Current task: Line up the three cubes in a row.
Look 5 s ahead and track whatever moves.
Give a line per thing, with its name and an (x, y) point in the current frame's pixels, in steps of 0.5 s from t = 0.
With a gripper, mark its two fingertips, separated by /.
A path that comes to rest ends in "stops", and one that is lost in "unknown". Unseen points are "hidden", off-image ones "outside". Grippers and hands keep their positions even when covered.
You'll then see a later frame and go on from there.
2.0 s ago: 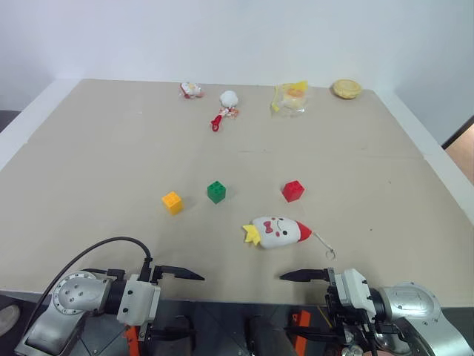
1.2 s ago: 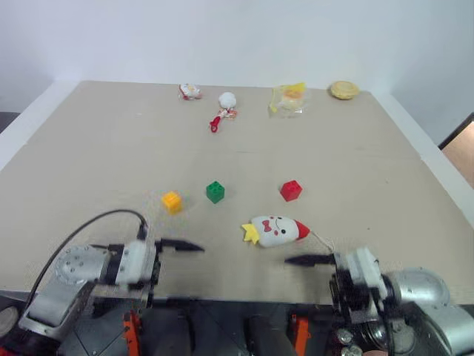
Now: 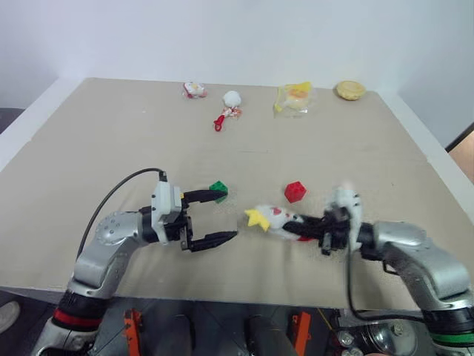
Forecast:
white plush keychain toy with red tip and yellow star: (280, 223) (400, 164) (402, 180) (404, 196) (405, 202) stops
red cube: (293, 191) (293, 191) (293, 191) (293, 191) (293, 191) (295, 191) (297, 184) (286, 231) (287, 245) stops
left gripper: (228, 194)/(238, 233) (281, 163)/(300, 200) (267, 165)/(287, 198) (253, 166)/(273, 195) (249, 165)/(271, 194) (249, 167)/(271, 194) (240, 177)/(259, 208) (230, 205)/(241, 241) (221, 200)/(235, 232) (203, 174)/(226, 195) (204, 167)/(227, 184)
right gripper: (290, 216)/(282, 226) (404, 162)/(393, 177) (376, 159)/(358, 170) (347, 156)/(324, 164) (312, 178)/(288, 185) (302, 183)/(281, 188) (299, 177)/(281, 188) (278, 221)/(276, 243) (275, 221)/(274, 247) (265, 188)/(264, 222) (263, 178)/(260, 214)

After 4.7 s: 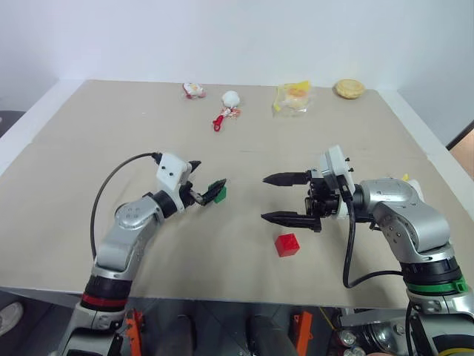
green cube: (216, 192) (216, 192) (216, 192) (220, 198) (230, 211) (238, 236) (242, 242) stops
left gripper: (201, 162)/(227, 179) (205, 170)/(227, 187) (209, 178)/(228, 195) (216, 188)/(230, 205) (229, 201)/(236, 219) (240, 225)/(244, 244) (245, 230)/(247, 255) (239, 212)/(245, 242) (204, 183)/(217, 211) (170, 188)/(186, 211) (172, 191)/(188, 209)
right gripper: (262, 180)/(261, 216) (263, 177)/(259, 212) (263, 174)/(257, 209) (270, 179)/(264, 215) (287, 195)/(284, 235) (293, 206)/(292, 247) (294, 207)/(292, 248) (294, 198)/(291, 239) (284, 183)/(281, 223) (271, 180)/(268, 219) (273, 180)/(269, 218)

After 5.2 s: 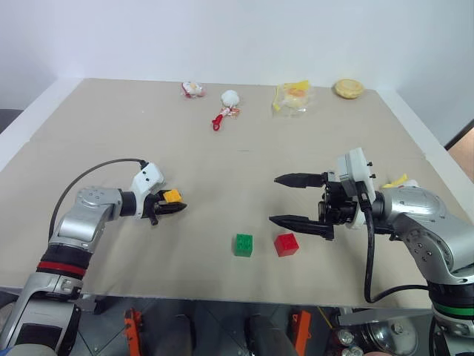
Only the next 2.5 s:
yellow cube: (173, 199) (189, 234) (206, 239) (204, 242) (200, 244) (199, 245)
left gripper: (173, 191)/(187, 205) (201, 229)/(201, 245) (219, 236)/(218, 252) (217, 239)/(216, 255) (213, 237)/(211, 258) (219, 218)/(219, 250)
right gripper: (274, 179)/(269, 218) (278, 194)/(276, 234) (278, 194)/(277, 235) (282, 194)/(279, 234) (282, 194)/(279, 234) (284, 191)/(281, 232)

